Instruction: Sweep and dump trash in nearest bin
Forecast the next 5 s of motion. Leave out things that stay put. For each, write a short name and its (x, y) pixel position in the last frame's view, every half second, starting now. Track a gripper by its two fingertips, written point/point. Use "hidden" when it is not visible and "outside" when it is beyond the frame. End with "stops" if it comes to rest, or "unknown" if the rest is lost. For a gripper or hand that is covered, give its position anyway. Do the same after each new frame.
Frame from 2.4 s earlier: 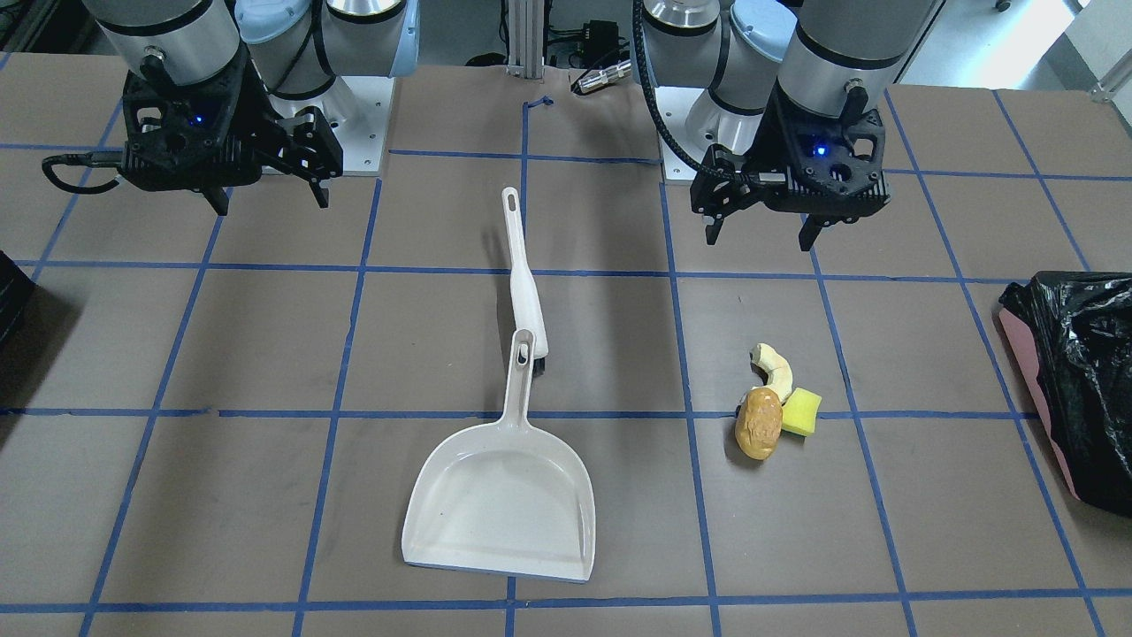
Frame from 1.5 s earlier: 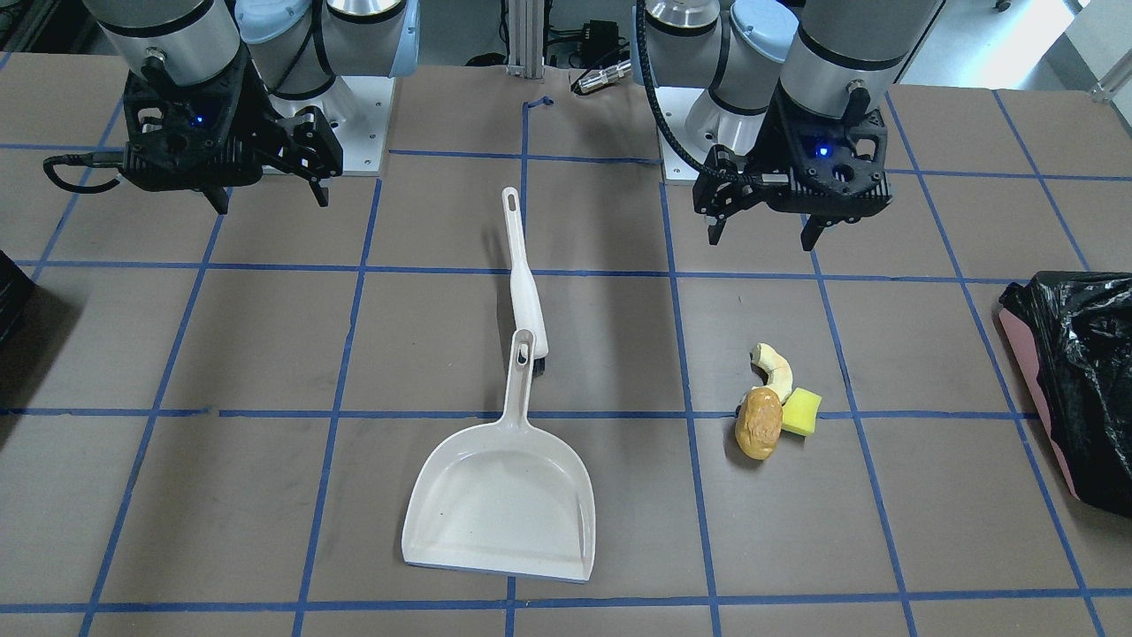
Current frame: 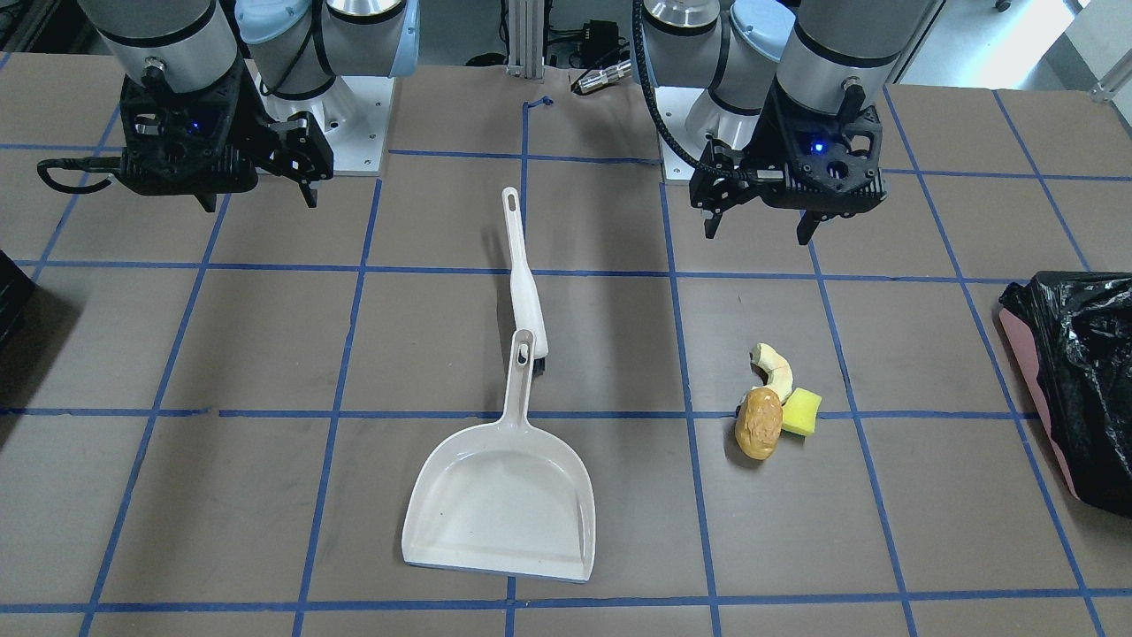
robot's left gripper: (794, 242)/(711, 236) (796, 245)/(712, 240) (802, 247)/(718, 243) (804, 247)/(720, 243) (816, 253)/(731, 249) (845, 316)/(757, 315) (783, 403)/(695, 401) (666, 442)/(583, 434) (582, 442)/(506, 430) (545, 419)/(477, 402) (546, 397)/(483, 375)
robot's right gripper: (308, 200)/(214, 203) (308, 200)/(214, 202) (308, 200)/(215, 203) (308, 200)/(215, 203) (318, 203)/(229, 206) (347, 200)/(264, 204) (427, 184)/(352, 194) (488, 184)/(423, 196) (523, 216)/(465, 222) (538, 235)/(487, 240) (533, 238)/(488, 243)

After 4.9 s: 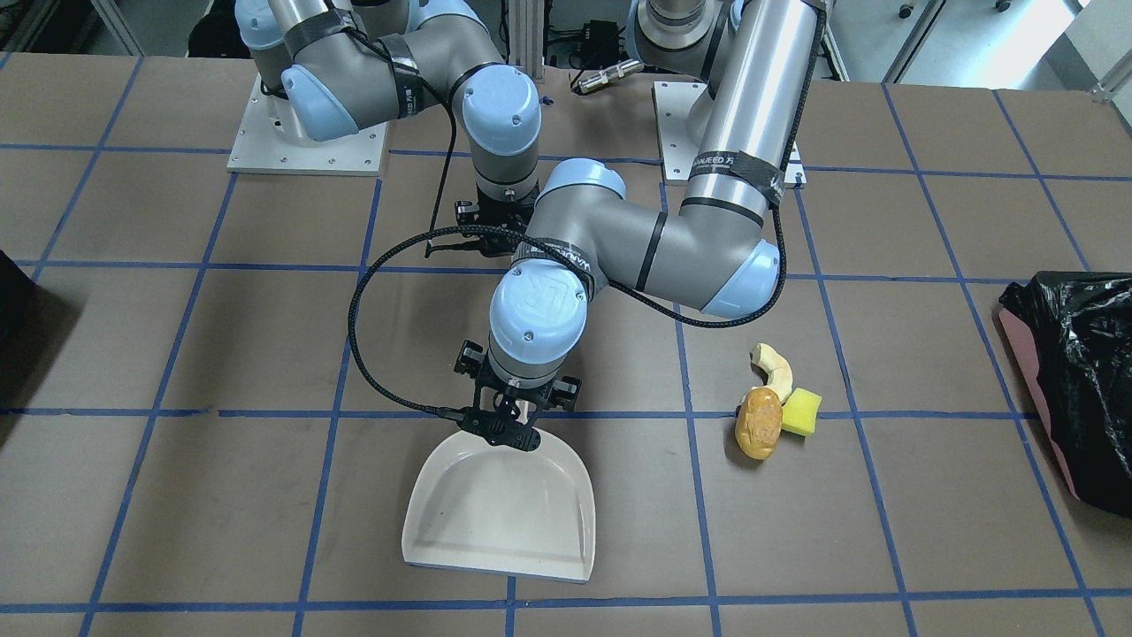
white hand brush: hidden hidden hidden (527, 291) (533, 313) (539, 335) (556, 368) (592, 407) (639, 415) (685, 423) (727, 427)
white dustpan: (502, 481) (500, 497) (497, 513) (527, 520) (691, 494) (855, 467) (955, 443) (951, 425) (936, 415) (920, 405) (907, 397)
robot's left gripper: (544, 400)/(481, 379) (535, 380)/(503, 368) (536, 379)/(513, 371) (578, 419)/(553, 409) (774, 436)/(746, 424) (980, 393)/(953, 374) (1075, 371)/(1057, 348) (1072, 401)/(1059, 378) (1050, 409)/(1042, 386) (1027, 406)/(1023, 383) (1021, 406)/(1016, 383)
robot's right gripper: (534, 238)/(487, 242) (536, 234)/(497, 238) (523, 235)/(507, 237) (524, 237)/(508, 238) (521, 244)/(505, 245) (527, 252)/(510, 253) (553, 297)/(535, 298) (576, 331)/(558, 333) (619, 338)/(600, 339) (676, 335)/(657, 335) (729, 352)/(712, 351)

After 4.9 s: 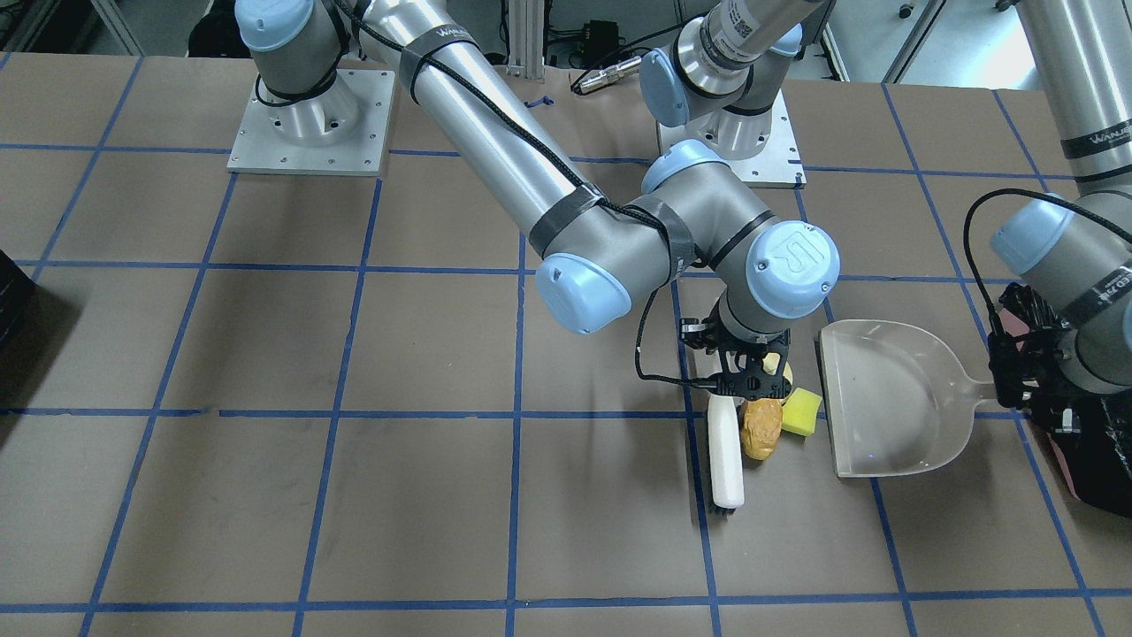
white hand brush: (723, 430) (744, 414) (765, 398) (788, 386) (819, 386) (847, 369) (874, 349) (846, 347) (805, 349) (790, 349) (835, 344)
brown bread roll: (762, 425) (781, 427) (800, 428) (822, 431) (858, 436) (873, 441) (884, 445) stops
yellow sponge piece: (801, 412) (813, 410) (825, 407) (839, 404) (862, 401) (875, 403) (886, 406) stops
pale curved food piece: (773, 370) (784, 369) (794, 369) (805, 367) (814, 364) (818, 362) (820, 361) (822, 361) (823, 361) (836, 362) (875, 364)
robot's right gripper: (725, 353)/(707, 352) (743, 338)/(725, 337) (762, 316)/(745, 315) (792, 315)/(774, 314) (823, 314)/(804, 315) (863, 297)/(844, 299) (889, 271)/(868, 274) (819, 240)/(799, 240) (771, 277)/(754, 275) (803, 292)/(786, 291) (842, 283)/(825, 282)

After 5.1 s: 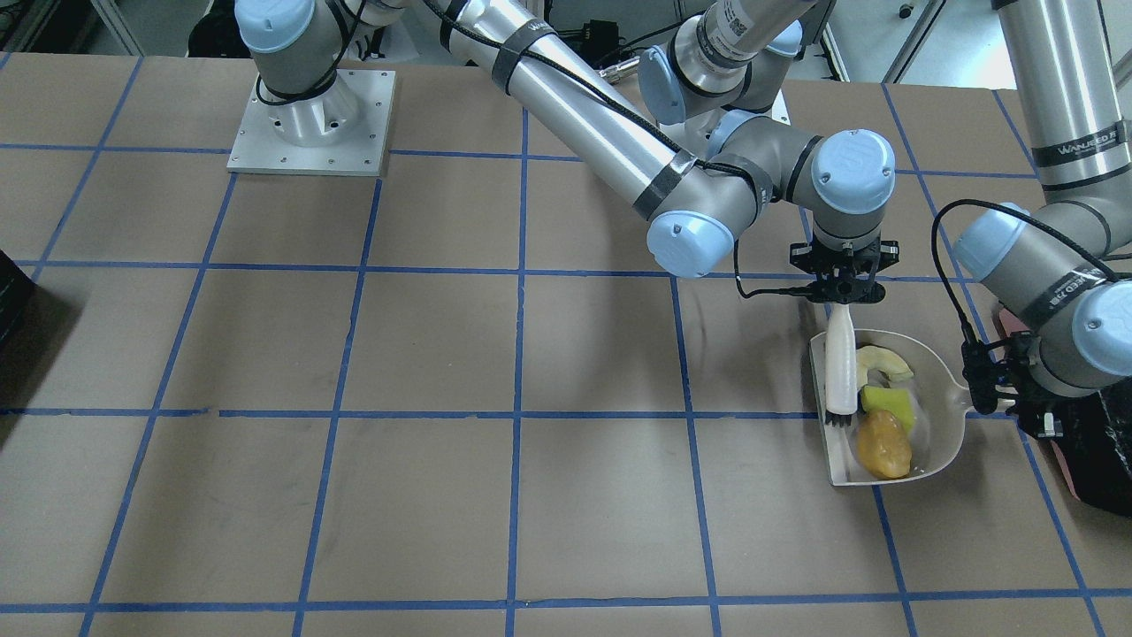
white hand brush: (840, 343) (842, 340) (816, 348) (729, 379) (638, 383) (564, 374) (550, 328) (535, 283) (528, 267) stops
white dustpan: (902, 405) (902, 405) (902, 407) (900, 413) (931, 420) (973, 418) (1042, 386) (1111, 354) hidden hidden hidden
brown bread roll: (884, 444) (884, 444) (885, 446) (886, 452) (927, 461) (962, 467) hidden hidden hidden hidden hidden
yellow sponge piece: (888, 407) (891, 406) (894, 407) (895, 413) (928, 418) (955, 421) hidden hidden hidden hidden hidden
pale curved food piece: (879, 364) (882, 366) (883, 369) (878, 376) (901, 381) (922, 384) hidden hidden hidden hidden hidden
robot's left gripper: (1010, 411)/(1005, 388) (1010, 411)/(1005, 389) (1013, 412)/(1007, 389) (1014, 419)/(1008, 396) (1027, 421)/(1020, 397) (1099, 402)/(1084, 378) outside outside outside outside outside
robot's right gripper: (847, 282)/(829, 282) (865, 277)/(846, 278) (836, 272)/(817, 272) (744, 303)/(726, 302) (639, 339)/(619, 337) (561, 288)/(543, 287) (525, 245)/(508, 245) (532, 223)/(516, 223) (531, 218)/(515, 218) stops

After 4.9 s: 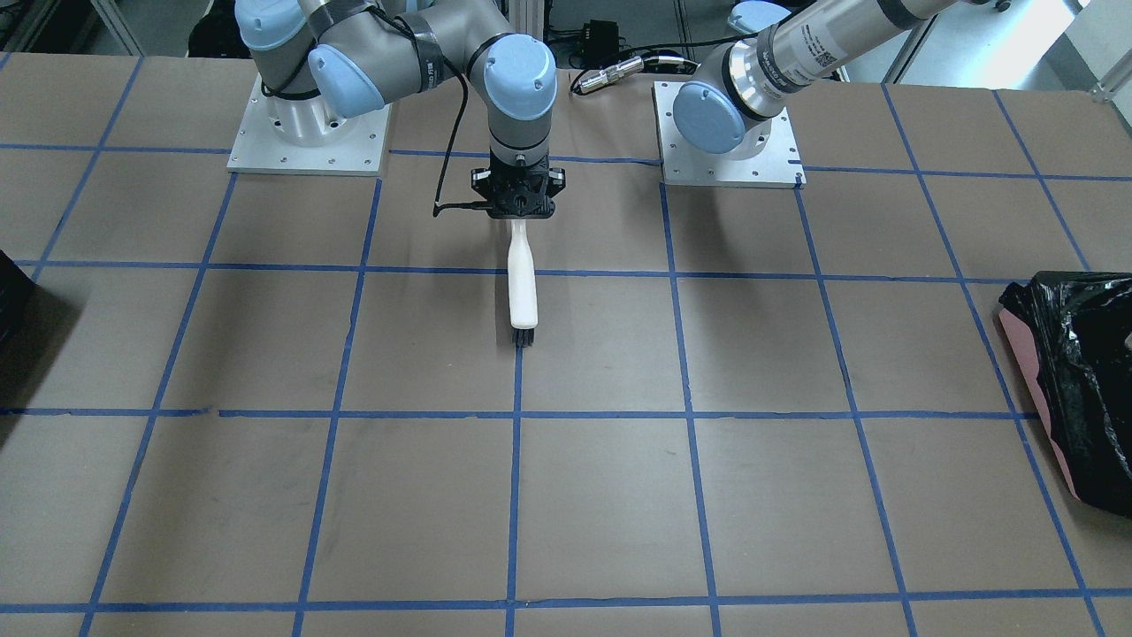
white dustpan: hidden hidden hidden hidden hidden hidden (1088, 481) (954, 502) (791, 527) (698, 512) (617, 491)
robot's left gripper: outside outside outside outside outside outside outside (1080, 429)/(1046, 409) (855, 419)/(825, 406) (711, 393)/(685, 384) (631, 372)/(607, 364)
robot's right gripper: (525, 212)/(510, 211) (541, 209)/(494, 209) (554, 206)/(497, 207) (567, 215)/(503, 221) (512, 250)/(438, 257) (389, 251)/(302, 253) (376, 228)/(283, 235) (374, 218)/(283, 224) (369, 225)/(278, 229) (352, 230)/(259, 232) (351, 229)/(259, 231)

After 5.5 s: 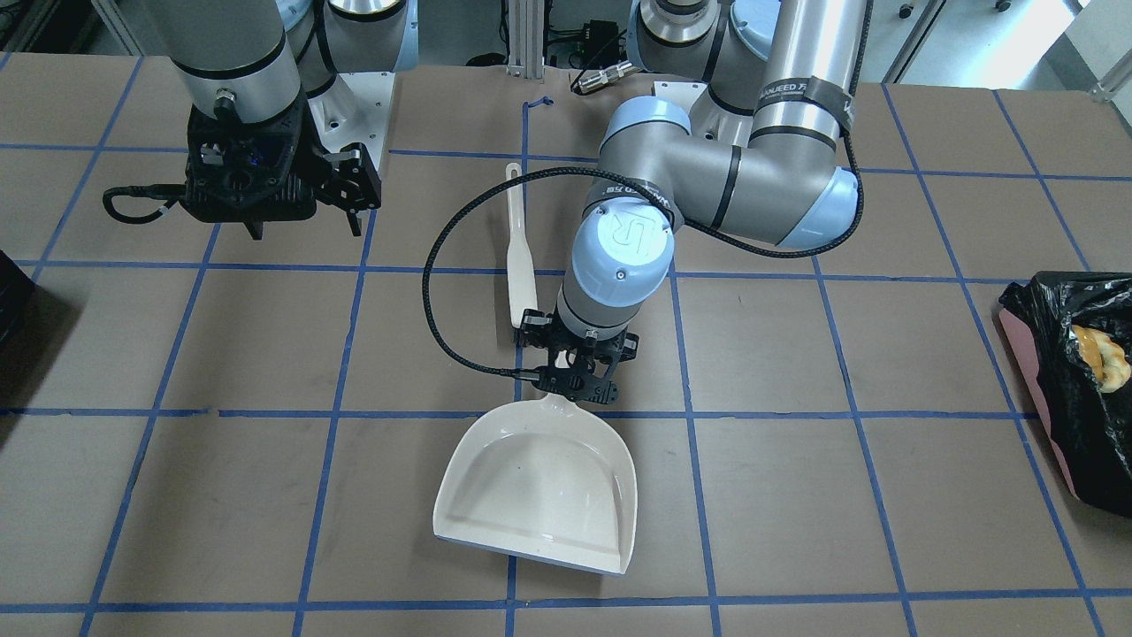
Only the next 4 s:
white dustpan: (540, 471) (521, 462) (508, 458) stops
robot's left gripper: (578, 357)/(555, 352) (553, 349)/(531, 343) (545, 347)/(522, 342) (541, 356)/(518, 352) (535, 355)/(512, 352) (529, 352)/(505, 349) (541, 351)/(494, 346) (582, 365)/(516, 357) (670, 371)/(599, 366)

